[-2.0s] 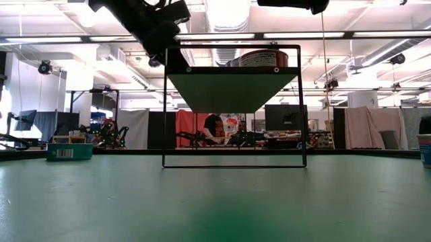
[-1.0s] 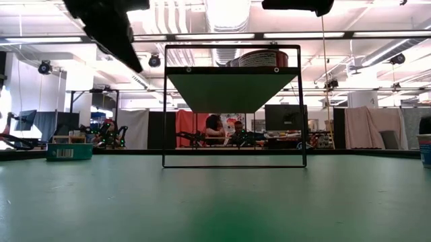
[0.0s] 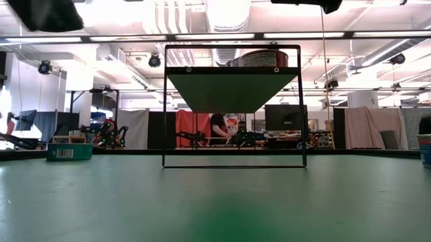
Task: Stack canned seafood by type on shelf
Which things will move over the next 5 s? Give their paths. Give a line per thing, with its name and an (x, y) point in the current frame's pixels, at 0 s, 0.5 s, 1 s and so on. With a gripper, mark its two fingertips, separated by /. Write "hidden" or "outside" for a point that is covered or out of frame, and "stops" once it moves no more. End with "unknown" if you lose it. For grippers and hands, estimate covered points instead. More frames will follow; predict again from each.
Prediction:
robot's left gripper: (32, 28)/(32, 28) outside outside outside outside outside outside outside (35, 13)/(8, 11) (96, 11)/(91, 18) outside/(101, 3)
robot's right gripper: outside outside/(272, 0) outside outside outside outside outside outside outside outside (249, 25)/(249, 25)

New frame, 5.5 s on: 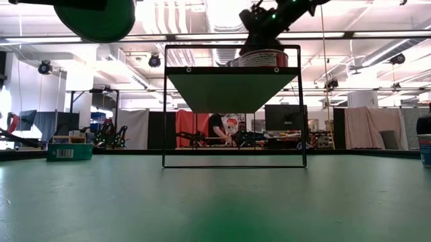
red seafood can: (94, 8) (106, 5) (118, 3) (129, 0) (141, 0) (136, 2) (132, 4) (134, 3) (137, 1) (147, 0) (154, 0)
robot's left gripper: outside/(105, 5) outside outside outside outside outside outside outside outside outside outside
robot's right gripper: (241, 54)/(241, 54) (239, 31)/(239, 31) outside outside outside (236, 20)/(236, 20) (243, 43)/(243, 43) (234, 29)/(234, 29) outside outside outside

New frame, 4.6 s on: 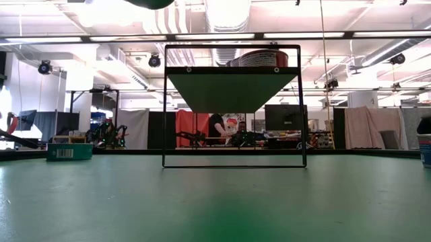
red seafood can: (150, 0) (155, 0) (156, 0) hidden hidden (220, 1) (255, 16) (271, 22) (283, 17) (253, 0) (269, 3)
red can with white label: (263, 62) (263, 62) (263, 62) (263, 62) (263, 62) (263, 62) (263, 62) (263, 62) (263, 62) (263, 62) (273, 59)
black metal shelf: (234, 106) (234, 106) (234, 106) (234, 106) (234, 106) (234, 106) (234, 106) (234, 106) (234, 106) (234, 106) (246, 104)
robot's left gripper: outside outside outside outside outside outside outside outside outside/(139, 8) (151, 26)/(154, 40) (229, 45)/(230, 51)
robot's right gripper: outside outside outside outside outside outside (270, 14)/(267, 6) (280, 22)/(277, 12) (291, 20)/(290, 11) outside outside

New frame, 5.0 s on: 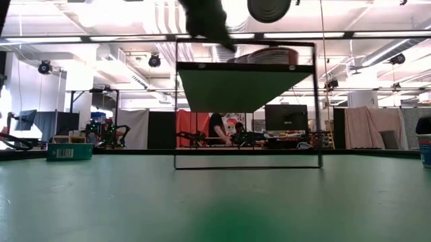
red seafood can: (269, 3) (278, 5) (286, 21) (282, 27) (282, 21) (280, 11) (277, 23) (277, 29) (280, 33) (281, 31) (282, 29)
robot's left gripper: (229, 45)/(230, 51) (208, 0)/(209, 1) (170, 20)/(171, 21) (167, 22)/(169, 24) stops
robot's right gripper: outside outside (300, 23)/(295, 14) (295, 33)/(290, 22) (298, 26)/(293, 12) (296, 10)/outside (291, 29)/(286, 19) (290, 36)/(285, 27) (290, 38)/(284, 26) (289, 37)/(281, 20) (285, 31)/(276, 10)

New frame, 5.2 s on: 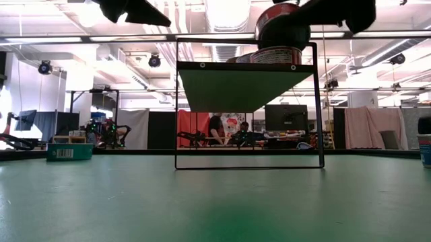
red seafood can: (282, 28) (280, 30) (281, 29) (282, 28) (282, 28) (284, 31) (278, 41) stops
robot's left gripper: (168, 22)/(170, 24) outside outside (256, 4)/(256, 4) outside (275, 14)/(275, 14) (269, 22)/(269, 22) outside outside outside outside
robot's right gripper: (281, 25)/(273, 4) (277, 25)/(271, 5) (277, 25)/(270, 5) (277, 24)/(269, 4) (277, 23)/(269, 4) (277, 23)/(269, 4) (276, 18)/(268, 1) outside (329, 45)/(329, 45) (310, 61)/(310, 61) (301, 65)/(301, 65)

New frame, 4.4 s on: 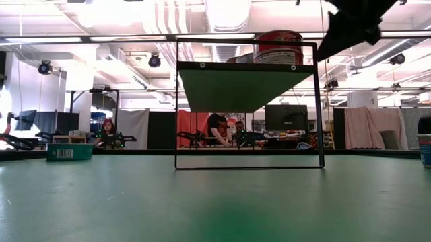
red seafood can: (278, 42) (275, 42) (273, 41) (272, 41) (272, 41) (271, 42) (269, 43) (265, 45) (263, 45) stops
red can with white label: (278, 60) (275, 59) (272, 59) (271, 59) (271, 59) (270, 60) (269, 61) (265, 62) (263, 63) stops
black metal shelf: (248, 104) (248, 104) (248, 104) (248, 104) (248, 104) (247, 104) (244, 105) (239, 106) (237, 107) stops
robot's left gripper: outside outside outside outside (168, 51)/(168, 51) (178, 86)/(178, 86) (177, 90)/(177, 90) (173, 92)/(173, 92) (171, 90)/(171, 90) (158, 61)/(158, 61) (133, 41)/(133, 41)
robot's right gripper: (317, 60)/(317, 60) (303, 65)/(303, 65) (298, 66)/(298, 66) (316, 63)/(316, 63) (339, 87)/(339, 87) (335, 95)/(335, 95) (333, 95)/(334, 95) (332, 94)/(332, 94) (332, 94)/(332, 94) (330, 84)/(330, 84) (335, 70)/(335, 71)

